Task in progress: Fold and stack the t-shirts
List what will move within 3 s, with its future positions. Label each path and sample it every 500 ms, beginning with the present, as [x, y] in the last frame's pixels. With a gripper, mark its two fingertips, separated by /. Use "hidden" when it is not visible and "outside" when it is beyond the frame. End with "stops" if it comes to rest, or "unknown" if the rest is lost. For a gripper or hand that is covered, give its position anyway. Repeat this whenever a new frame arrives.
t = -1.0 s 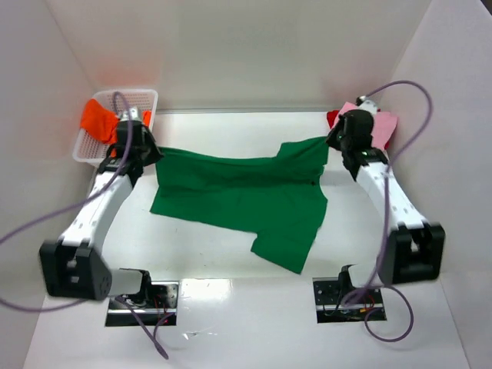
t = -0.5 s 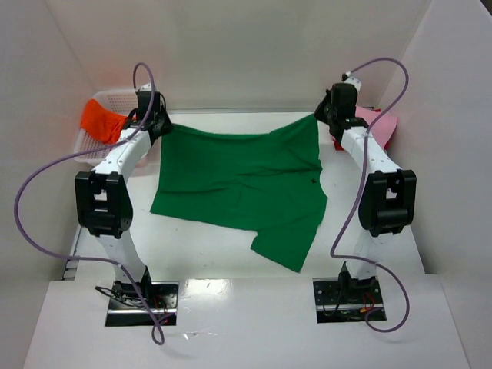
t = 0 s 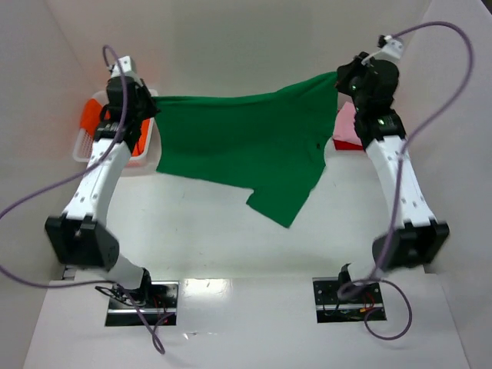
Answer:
green t-shirt: [251, 142] [258, 141] [251, 190] [244, 215] [237, 211] [235, 200] [233, 194]
left gripper: [158, 111]/[155, 106] [97, 125]/[93, 124] [123, 141]/[120, 137] [146, 155]/[144, 150] [165, 156]/[162, 154] [172, 131]/[169, 129] [169, 130]/[167, 128]
right gripper: [336, 79]/[338, 73] [408, 108]/[411, 101] [372, 114]/[375, 106] [338, 129]/[341, 123] [312, 143]/[314, 139] [303, 119]/[305, 116] [300, 118]/[302, 116]

